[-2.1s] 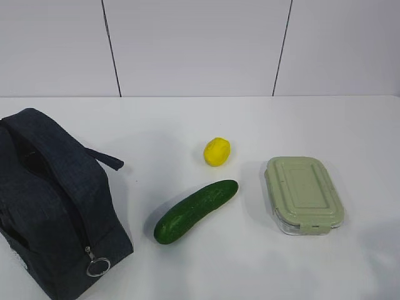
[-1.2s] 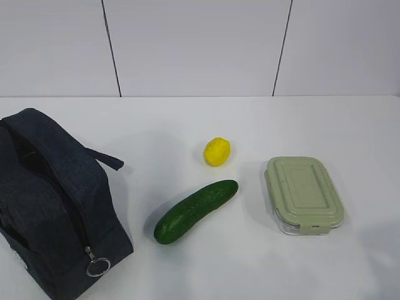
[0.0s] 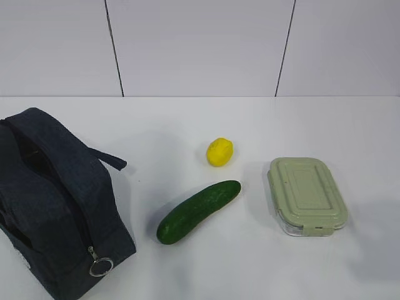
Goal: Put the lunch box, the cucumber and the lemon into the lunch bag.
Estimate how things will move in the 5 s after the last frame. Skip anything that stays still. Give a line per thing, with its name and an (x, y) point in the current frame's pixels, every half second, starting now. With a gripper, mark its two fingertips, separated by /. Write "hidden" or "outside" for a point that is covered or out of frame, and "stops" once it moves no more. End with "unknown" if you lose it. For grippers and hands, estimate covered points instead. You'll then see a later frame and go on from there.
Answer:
robot's right gripper: outside outside outside outside (327, 58)/(349, 58) (376, 41)/(388, 53) (364, 125)/(376, 135) (391, 149)/outside (378, 163)/(387, 178) (377, 180)/(387, 193) (378, 183)/(388, 196)

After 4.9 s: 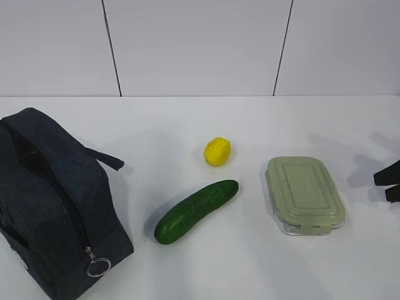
robot's right gripper: (377, 182)/(388, 195) (373, 165)/(381, 178) (369, 158)/(377, 171) (369, 160)/(377, 173) (369, 161)/(377, 173) (364, 173)/(371, 186) (364, 171)/(371, 185) (351, 177)/(360, 190) (347, 178)/(358, 195) (346, 179)/(358, 198) (331, 180)/(343, 198)

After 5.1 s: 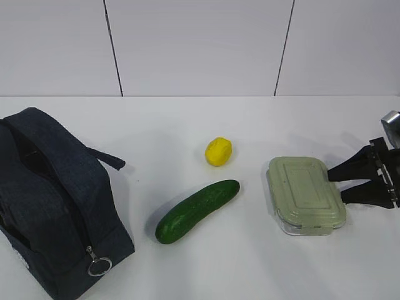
robot's right gripper: (330, 180)/(342, 197) (329, 175)/(340, 193) (326, 178)/(338, 196) (325, 178)/(336, 196) (320, 183)/(331, 201) (317, 184)/(328, 201) (317, 184)/(329, 202) (314, 188)/(325, 205) stops

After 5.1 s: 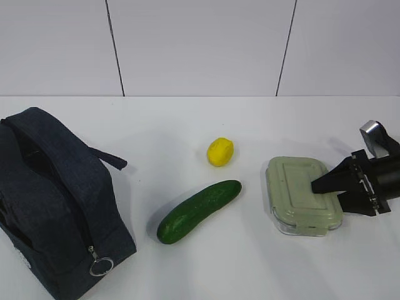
green-lidded lunch box: (304, 196) (304, 196) (304, 196) (304, 196) (301, 196) (297, 197) (292, 197) (292, 197) (294, 197) (296, 196) (297, 193)
robot's right gripper: (314, 191)/(325, 206) (314, 191)/(326, 207) (314, 191)/(326, 207) (314, 191)/(326, 207) (308, 194)/(318, 207) (306, 195)/(316, 207) (307, 195)/(316, 207) (307, 195)/(316, 207) (307, 196)/(316, 208) (309, 193)/(319, 205) (309, 193)/(319, 206)

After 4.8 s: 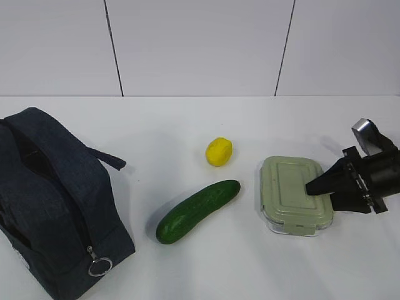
green-lidded lunch box: (296, 196) (298, 189) (300, 178) (302, 172) (301, 170) (300, 167) (299, 165) (299, 164) (300, 145) (270, 135) (252, 128)
navy lunch bag: (57, 203) (57, 203) (57, 203) (57, 203) (57, 203) (57, 203) (57, 203) (62, 197) (62, 194) (55, 185) (49, 173)
robot's left gripper: outside outside outside outside outside outside (4, 174)/(22, 156) (14, 164)/(14, 164) (16, 161)/(16, 161) (16, 154)/(16, 154) (13, 116)/(13, 116)
robot's right gripper: (309, 193)/(319, 206) (310, 191)/(320, 203) (313, 175)/(323, 188) (315, 169)/(325, 181) (315, 169)/(325, 181) (314, 165)/(324, 178) (313, 163)/(323, 176) (313, 163)/(323, 176) (315, 143)/(325, 156) (279, 133)/(289, 146) (264, 130)/(273, 146)

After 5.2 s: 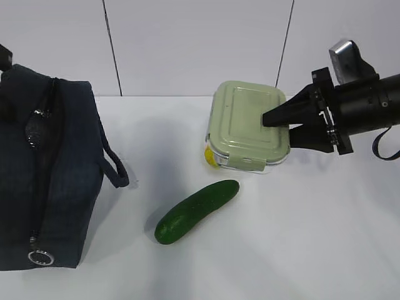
green-lidded lunch box: (248, 126) (223, 121) (204, 112) (184, 91) (165, 89) (153, 105) (146, 119) (141, 129) (135, 139) (119, 160) (104, 149)
navy lunch bag: (47, 169) (45, 172) (54, 172) (71, 165) (82, 161) (90, 163) (90, 170) (86, 178) (82, 186) (88, 186) (80, 172)
robot's left gripper: (14, 117)/(14, 117) (14, 120)/(14, 120) (39, 128)/(39, 128) (61, 115)/(61, 115) (64, 112)/(64, 112) (83, 112)/(83, 112) (82, 117)/(82, 117) (86, 119)/(86, 119) (93, 116)/(93, 116) (99, 114)/(99, 114) (99, 111)/(99, 111)
robot's right gripper: (262, 125)/(272, 141) (240, 117)/(250, 134) (222, 117)/(232, 134) (201, 89)/(212, 107) (185, 88)/(196, 106) (170, 99)/(183, 117) (170, 119)/(182, 136) (170, 121)/(182, 137) (153, 135)/(167, 149) (132, 156)/(150, 166) (114, 146)/(134, 152)

